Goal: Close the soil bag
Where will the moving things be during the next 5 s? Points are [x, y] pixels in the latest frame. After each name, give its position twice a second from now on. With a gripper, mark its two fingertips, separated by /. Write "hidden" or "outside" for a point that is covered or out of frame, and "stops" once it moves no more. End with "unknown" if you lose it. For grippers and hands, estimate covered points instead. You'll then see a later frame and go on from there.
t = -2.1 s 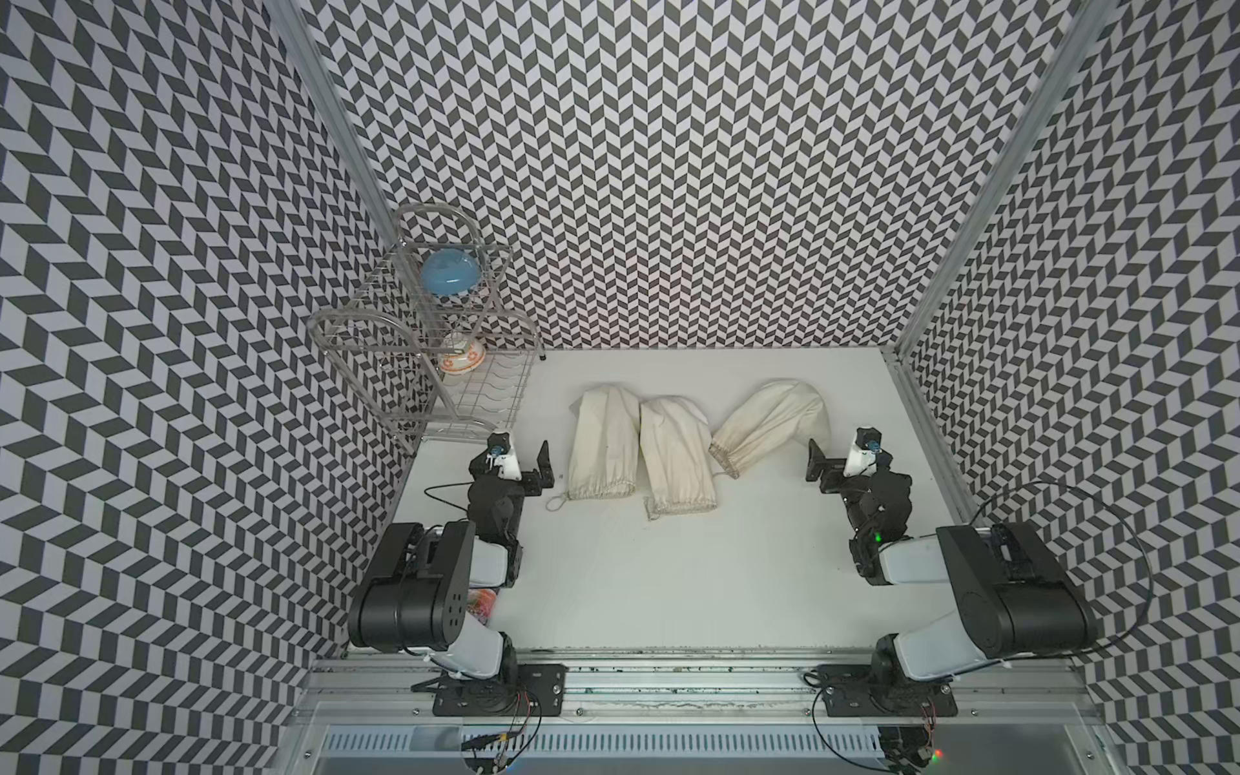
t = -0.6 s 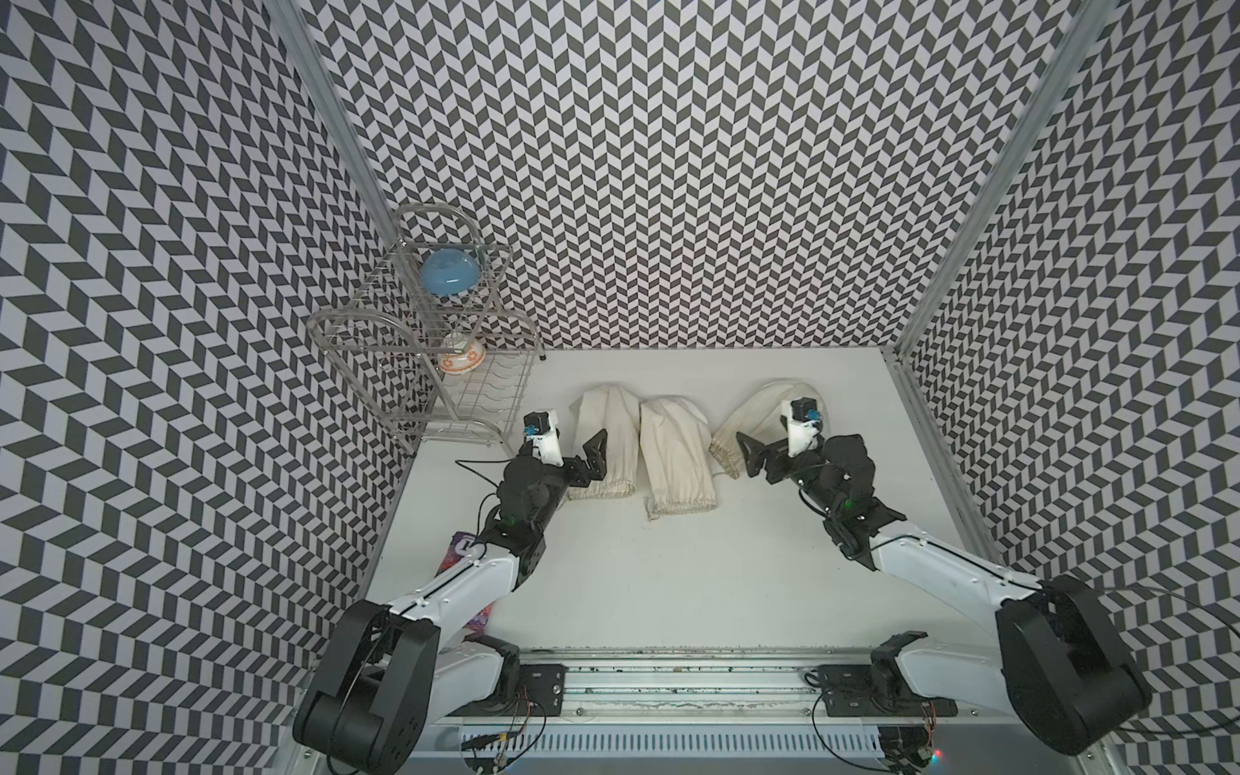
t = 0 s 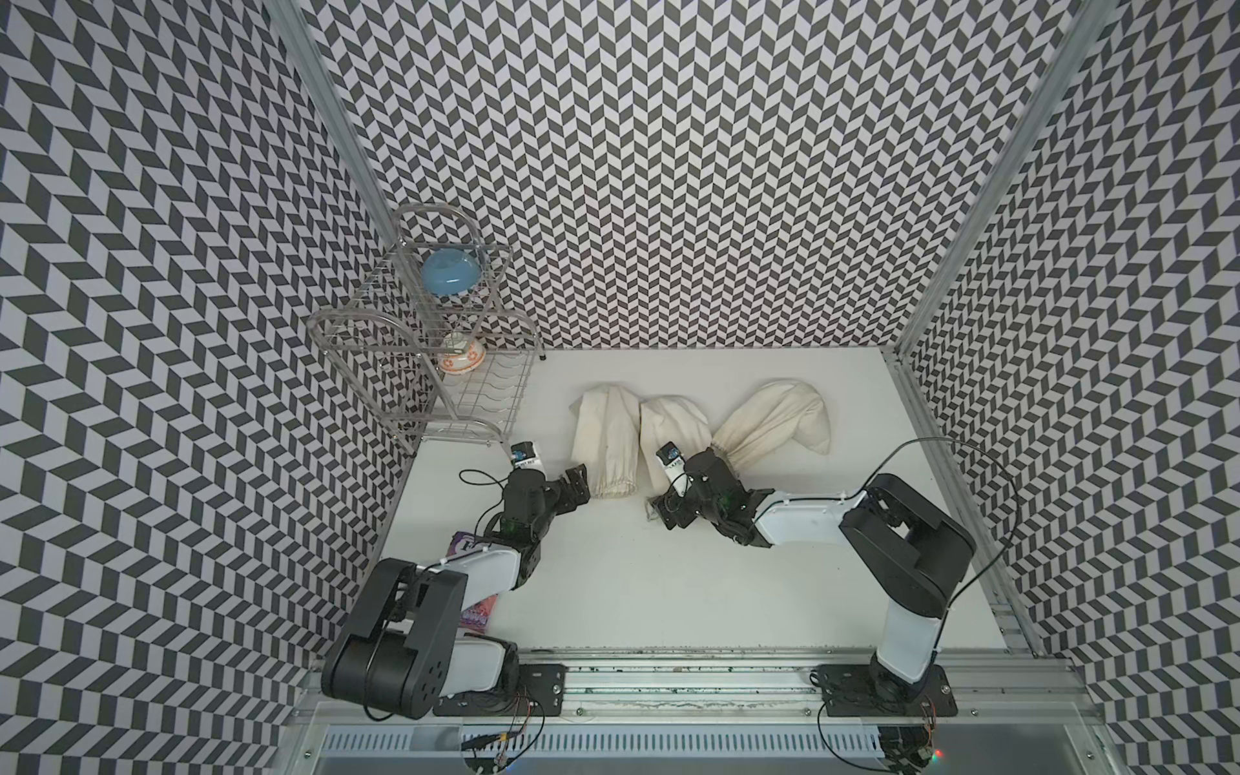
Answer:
cream drawstring cloth bag: [676, 455] [696, 436] [692, 446] [692, 446] [692, 446] [692, 446] [692, 446] [694, 448] stops
robot's left gripper: [543, 481]/[583, 469] [566, 478]/[594, 472] [595, 480]/[612, 478] [590, 482]/[611, 480] [598, 504]/[624, 506] [612, 488]/[629, 490] [616, 496]/[621, 496] [610, 446]/[611, 446] [621, 384]/[622, 384] stops
robot's right gripper: [651, 499]/[680, 475] [726, 465]/[761, 456] [633, 490]/[661, 468] [654, 469]/[654, 468] [668, 455]/[669, 455] [667, 456]/[668, 455] [667, 456]/[668, 456] [682, 440]/[685, 438] [686, 430]/[712, 402] [638, 433]/[659, 403] [614, 406]/[624, 393]

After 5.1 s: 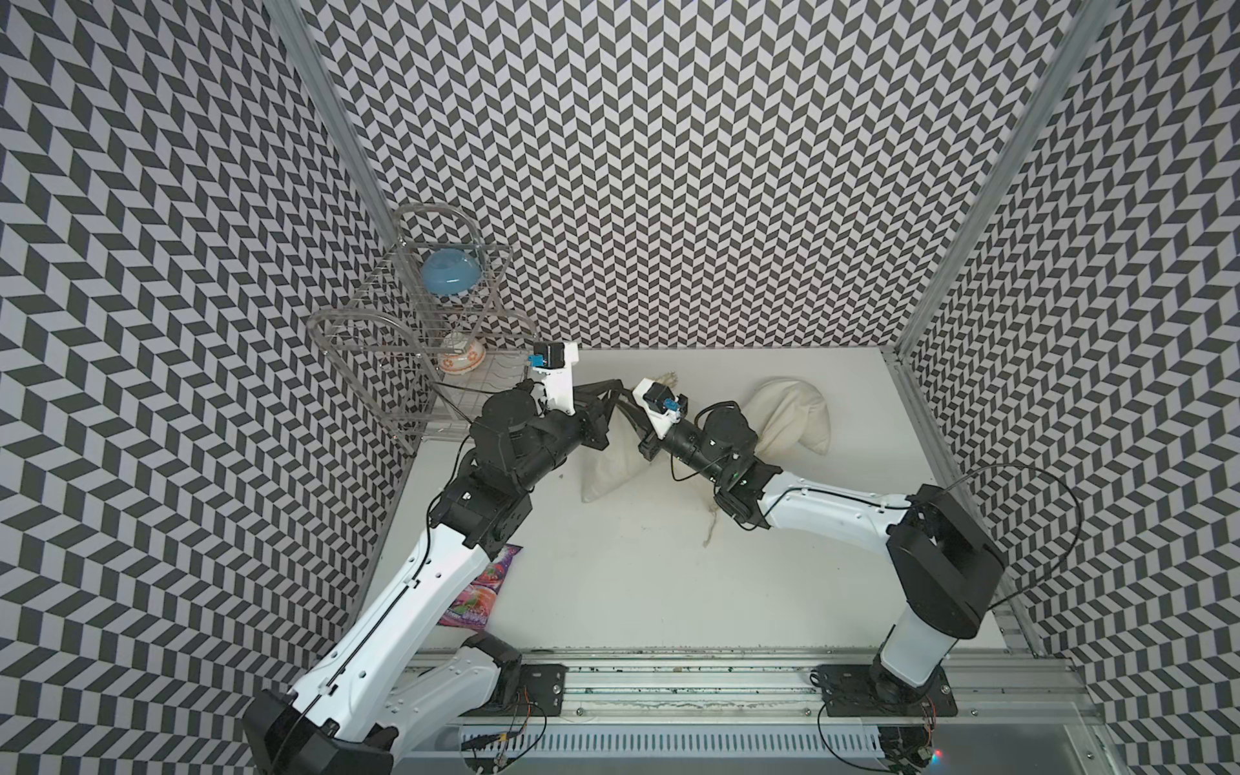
cream drawstring cloth bag: [628, 440] [635, 446] [630, 451] [622, 449] [633, 437] [647, 425] [660, 434] [642, 454] [619, 475] stops
robot's left gripper: [619, 384]/[620, 384] [574, 375]/[575, 376] [572, 349]/[573, 349] [574, 344]/[575, 344] [564, 350]/[565, 350] [564, 319]/[565, 319] [567, 342]/[568, 342] [567, 321]/[568, 321] stops
robot's right gripper: [616, 399]/[622, 392] [665, 381]/[671, 376] [641, 422]/[662, 396] [598, 398]/[620, 369] [635, 378]/[641, 373] [671, 348]/[680, 343] [686, 414]/[692, 409] [619, 435]/[640, 400] [593, 396]/[609, 375] [595, 408]/[614, 384] [588, 399]/[598, 386]

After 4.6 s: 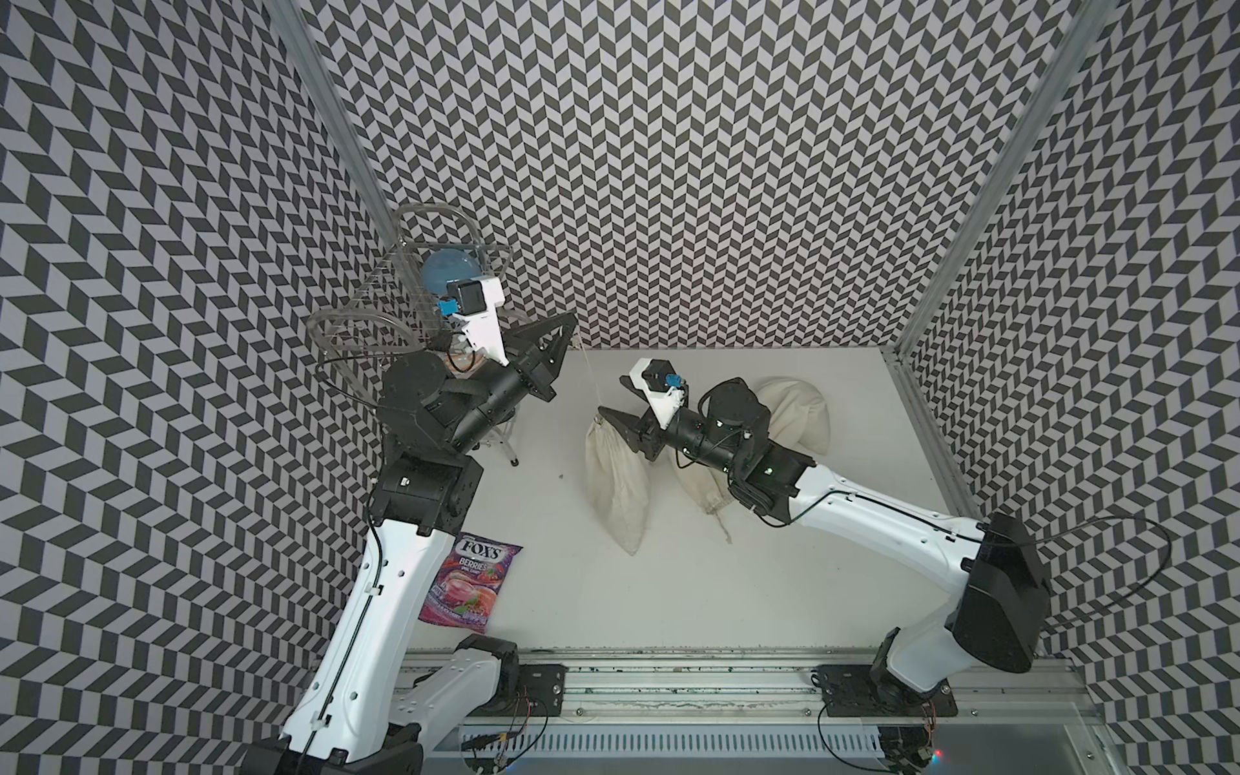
cream drawstring cloth bag: [618, 482] [620, 472] [626, 457] [634, 441] [627, 446] stops
robot's left gripper: [570, 317]/[572, 317] [570, 313]/[571, 313] [565, 321]/[566, 321] [549, 305]/[550, 305] [506, 342]/[507, 342] [469, 409]/[489, 404] [501, 375]/[566, 378] [669, 501]/[713, 521] [693, 507]/[732, 519] [664, 516]/[679, 520] [692, 525]/[717, 542]
robot's right gripper: [598, 410]/[618, 383] [591, 395]/[596, 389] [636, 371]/[642, 368] [618, 375]/[622, 372] [588, 405]/[594, 398] [646, 461]/[666, 439] [724, 479]/[760, 468] [728, 488]/[758, 481] [734, 484]/[767, 478] [736, 475]/[770, 469] [733, 474]/[770, 468]

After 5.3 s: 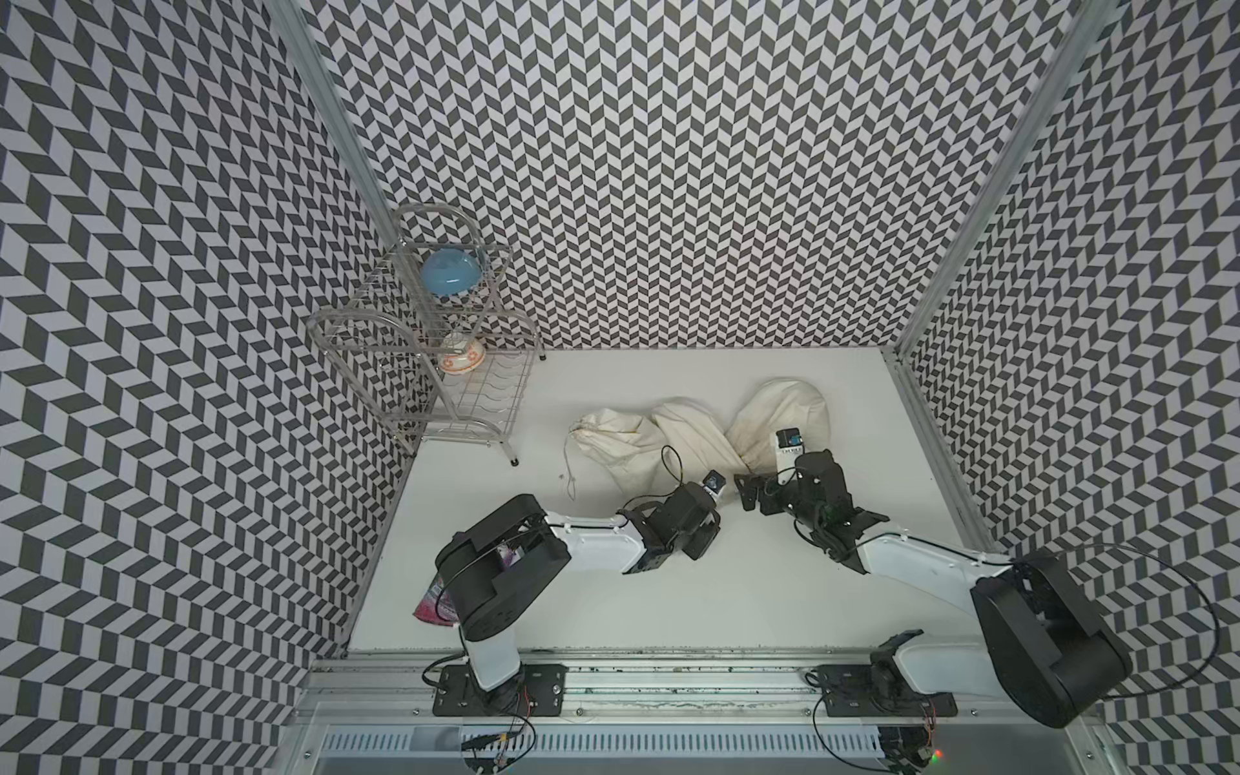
cream drawstring cloth bag: [696, 448] [695, 438] [694, 428] [693, 422] [691, 427] [691, 432] [694, 432] [690, 430] [690, 423] [696, 410] [703, 404]
robot's left gripper: [691, 509]/[714, 528] [700, 523]/[705, 527] [701, 467]/[702, 467] [697, 396]/[698, 396] [703, 397]/[704, 397] [698, 392]/[699, 392] [628, 360]/[630, 360] [625, 337]/[626, 337] [627, 337]/[628, 337] [610, 342]/[611, 342] [597, 321]/[599, 322]
robot's right gripper: [736, 476]/[778, 469] [742, 471]/[784, 465] [740, 474]/[780, 462] [726, 447]/[762, 422] [701, 415]/[731, 392] [680, 401]/[697, 385] [714, 392]/[723, 387] [677, 412]/[705, 386] [647, 390]/[675, 359] [705, 356]/[713, 352] [716, 327]/[730, 321]

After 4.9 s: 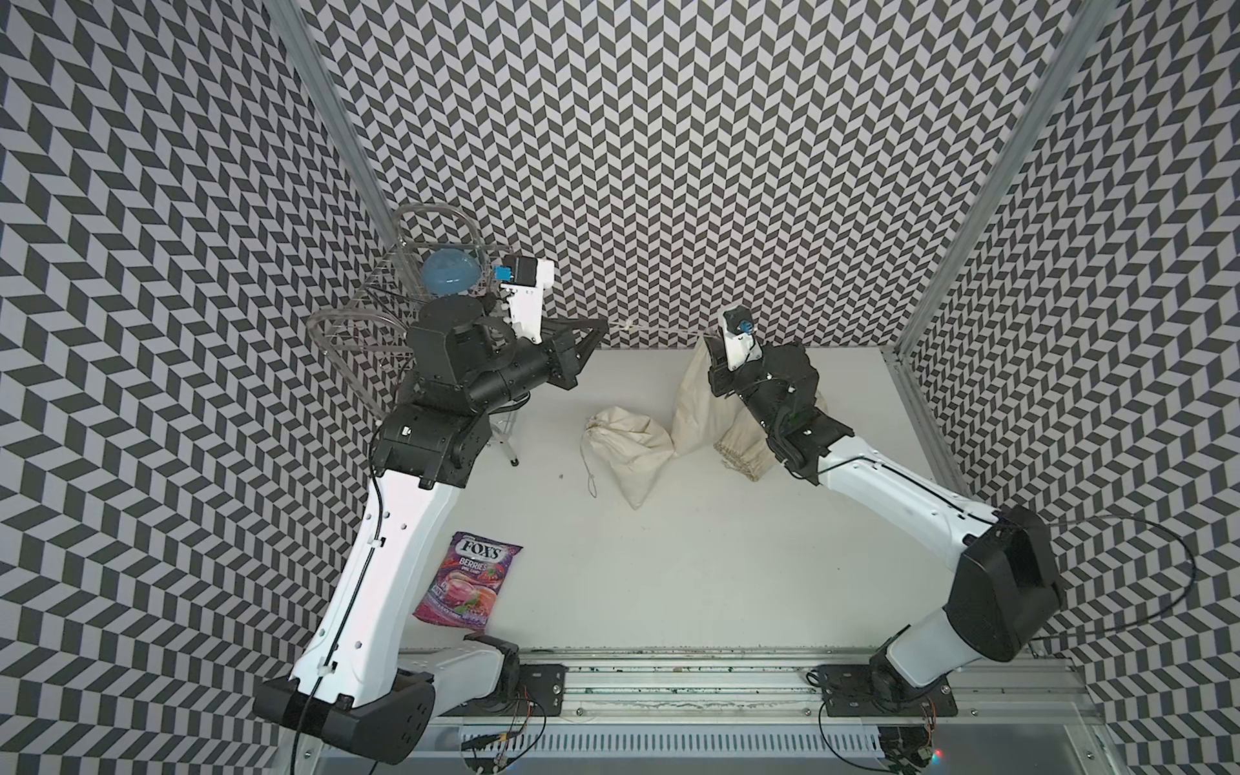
cream drawstring cloth bag: [628, 451] [644, 453] [664, 463] [668, 471] [662, 477] [661, 478] [661, 477] [663, 477] [663, 478] [657, 476] [644, 468]
cream drawstring cloth bag: [701, 399] [708, 418] [702, 417] [694, 420] [686, 425] [690, 426] [692, 423] [686, 427] [681, 434] [673, 435] [660, 429]
robot's left gripper: [600, 323]/[601, 323] [577, 353]/[579, 354] [547, 334]/[548, 335] [552, 332]/[554, 332] [553, 332]/[555, 332] [555, 342]/[556, 342] [538, 319]/[539, 319] [453, 291]/[454, 290] [544, 354]/[548, 354] [591, 401]/[614, 401] [696, 415]/[733, 424]
robot's right gripper: [710, 335]/[723, 329] [712, 394]/[724, 389] [720, 369]/[731, 364] [661, 413]/[689, 386] [619, 389]/[640, 370] [659, 373]/[666, 369] [665, 346]/[674, 341] [691, 385]/[700, 382] [647, 406]/[655, 401] [635, 401]/[663, 379] [765, 433]/[812, 435]

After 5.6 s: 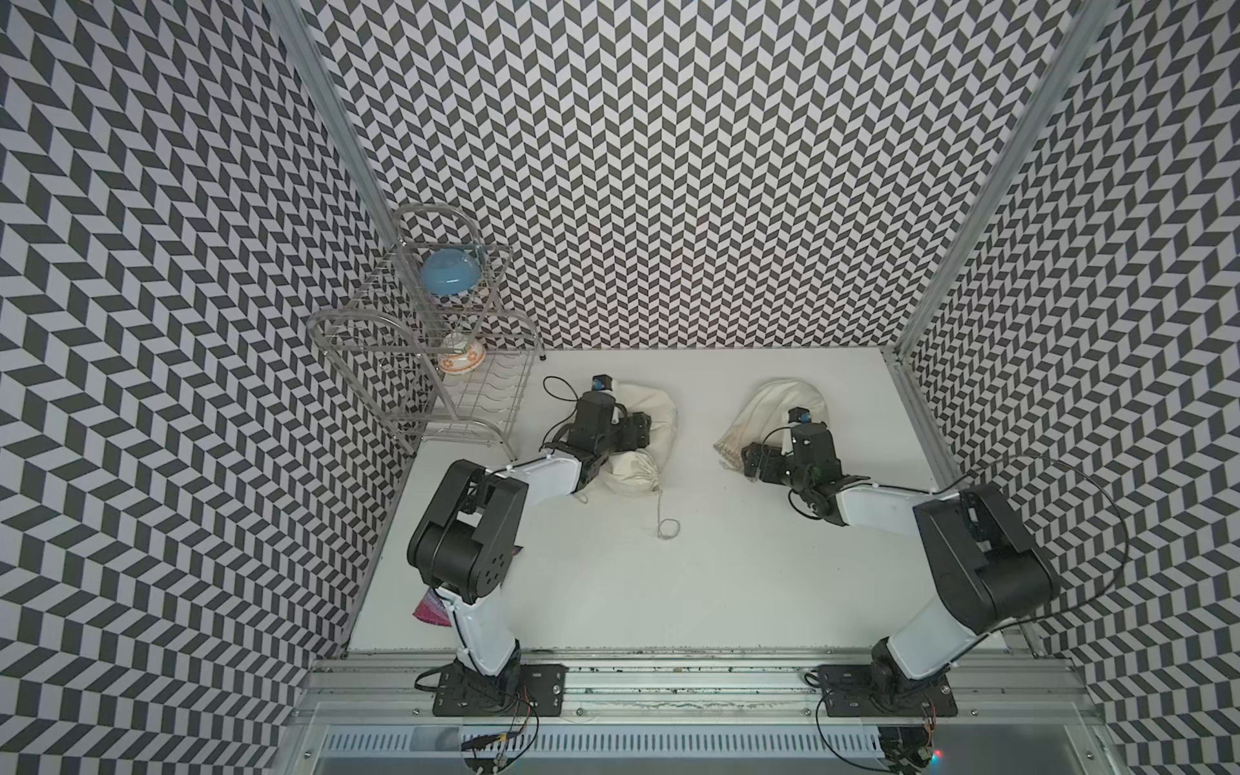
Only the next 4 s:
cream drawstring cloth bag: [630, 459] [608, 456] stops
cream drawstring cloth bag: [645, 422] [614, 415] [605, 414] stops
cream drawstring cloth bag: [773, 424] [768, 425] [755, 433] [744, 441] stops
robot's left gripper: [613, 425]/[648, 421] [629, 428]/[669, 432] [670, 467]/[703, 490] [665, 448]/[698, 462] [702, 457]/[703, 458] [705, 445]/[706, 445] [706, 445]/[707, 446] [706, 445]/[707, 445] [685, 436]/[686, 436]
robot's right gripper: [744, 451]/[783, 458] [748, 449]/[749, 449] [744, 430]/[745, 430] [722, 446]/[723, 446] [720, 446]/[729, 444] [735, 490]/[765, 474] [713, 500]/[742, 482] [704, 479]/[719, 471] [733, 467]/[733, 467]

